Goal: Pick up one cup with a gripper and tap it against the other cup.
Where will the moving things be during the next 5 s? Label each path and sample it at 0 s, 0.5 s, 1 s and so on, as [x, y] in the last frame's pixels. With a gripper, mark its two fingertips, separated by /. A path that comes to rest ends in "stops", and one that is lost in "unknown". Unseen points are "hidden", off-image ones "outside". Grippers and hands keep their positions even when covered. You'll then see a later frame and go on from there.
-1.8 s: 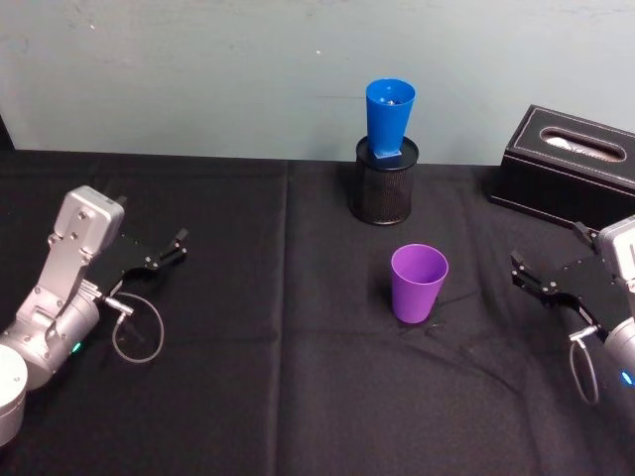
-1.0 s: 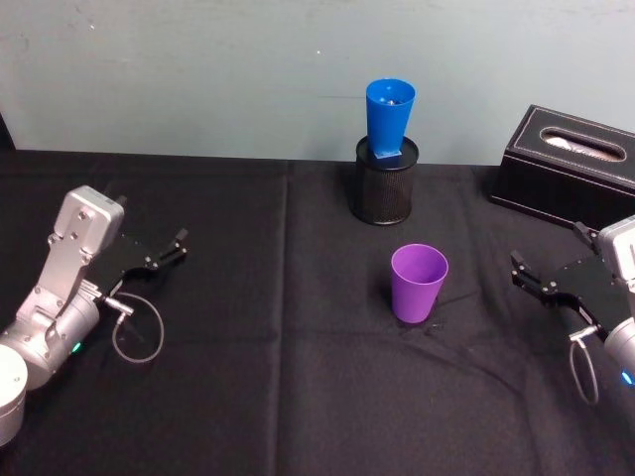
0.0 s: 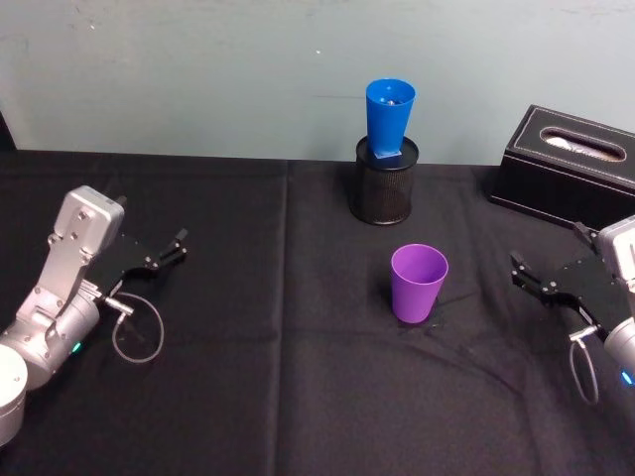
purple plastic cup: [418, 283] [418, 283] [405, 281] [409, 281] [414, 282] stops
robot's right gripper: [515, 257]/[575, 229] [515, 257]/[575, 229] [515, 257]/[575, 229] [515, 257]/[575, 229] [515, 257]/[575, 229] [515, 257]/[575, 229] [518, 246]/[580, 218] [471, 314]/[522, 278] [436, 324]/[482, 289] [418, 309]/[462, 276] [404, 294]/[447, 263]

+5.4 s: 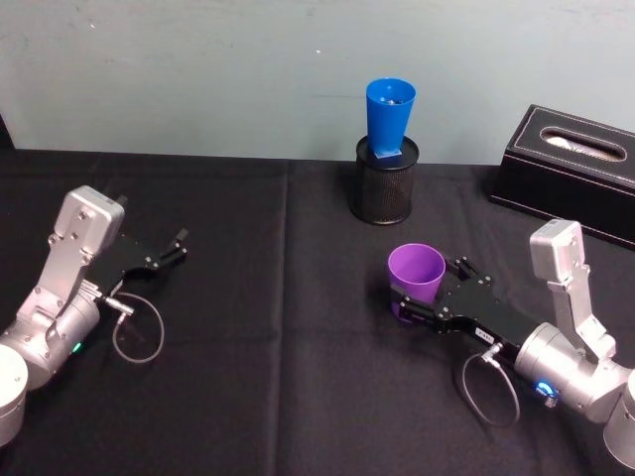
purple plastic cup: [415, 282] [416, 282] [418, 283] [418, 283] [418, 283] [416, 282] [417, 267] [419, 230] [420, 200] stops
robot's right gripper: [392, 291]/[436, 259] [390, 293]/[434, 260] [391, 289]/[435, 256] [389, 287]/[434, 254] [390, 286]/[435, 253] [394, 281]/[429, 256] [398, 271]/[431, 247] [404, 218]/[440, 192] [395, 197]/[432, 171] stops

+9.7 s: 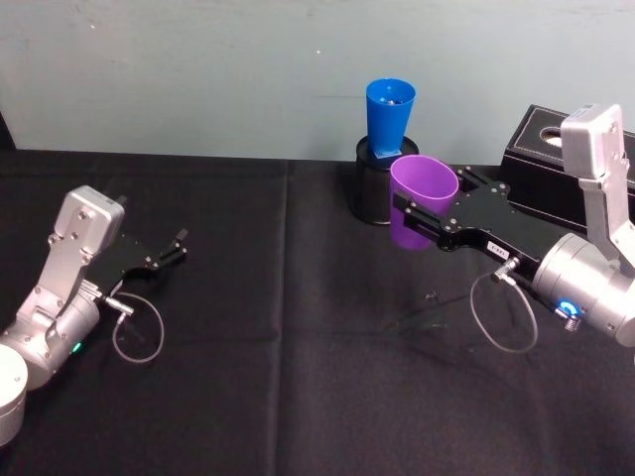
purple plastic cup: [420, 200] [420, 200] [420, 200] [420, 200] [418, 200] [414, 189] [407, 165] [405, 145] [403, 128] [402, 110] [403, 106]
robot's right gripper: [397, 197]/[434, 170] [397, 197]/[434, 170] [397, 197]/[434, 170] [397, 197]/[434, 171] [397, 197]/[434, 170] [392, 196]/[427, 172] [385, 162]/[420, 140] [381, 124]/[416, 104] [382, 106]/[417, 88] [381, 101]/[416, 84] [379, 95]/[415, 78]

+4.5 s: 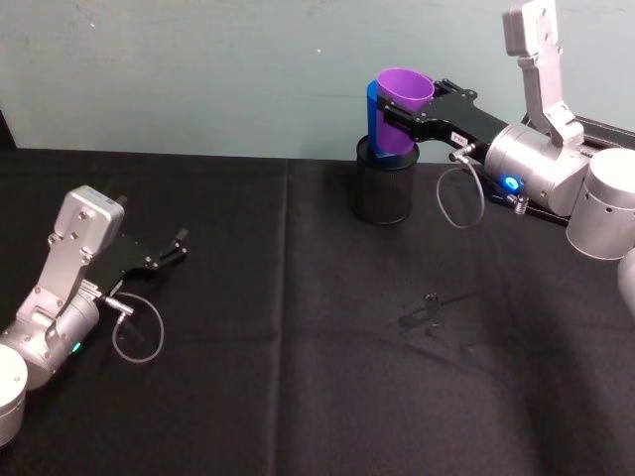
purple plastic cup: [402, 110] [403, 106] [403, 101] [403, 94] [400, 91] [399, 91] [399, 91] [399, 91] [399, 91] [399, 91] [386, 132]
robot's right gripper: [381, 101]/[416, 84] [379, 95]/[415, 78] [382, 91]/[418, 75] [382, 84]/[418, 69] [378, 81]/[414, 65] [378, 81]/[413, 65] [378, 82]/[414, 66] [379, 82]/[414, 66] [379, 82]/[414, 66] [378, 82]/[413, 66] [365, 125]/[399, 105]

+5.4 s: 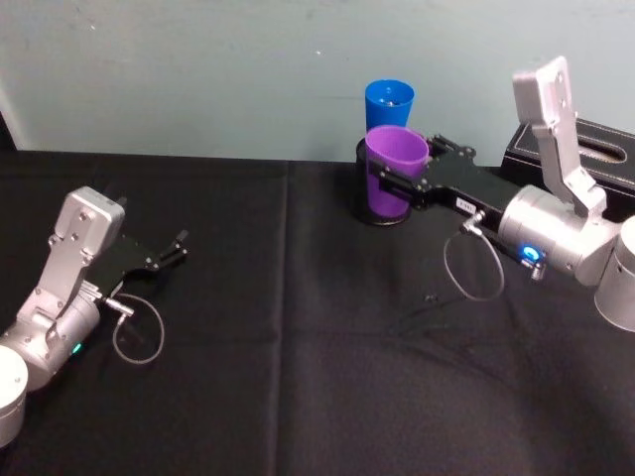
purple plastic cup: [394, 170] [409, 222] [410, 260] [408, 273] [407, 279] [405, 285] [404, 287] [402, 288] [401, 289] [403, 289] [406, 289]
robot's right gripper: [372, 164]/[406, 141] [387, 219]/[422, 195] [389, 257]/[423, 234] [387, 273]/[420, 251] [384, 280]/[417, 257] [384, 284]/[417, 260] [383, 286]/[415, 262] [378, 291]/[422, 259] [378, 280]/[423, 246] [406, 230]/[459, 203] [454, 220]/[514, 204]

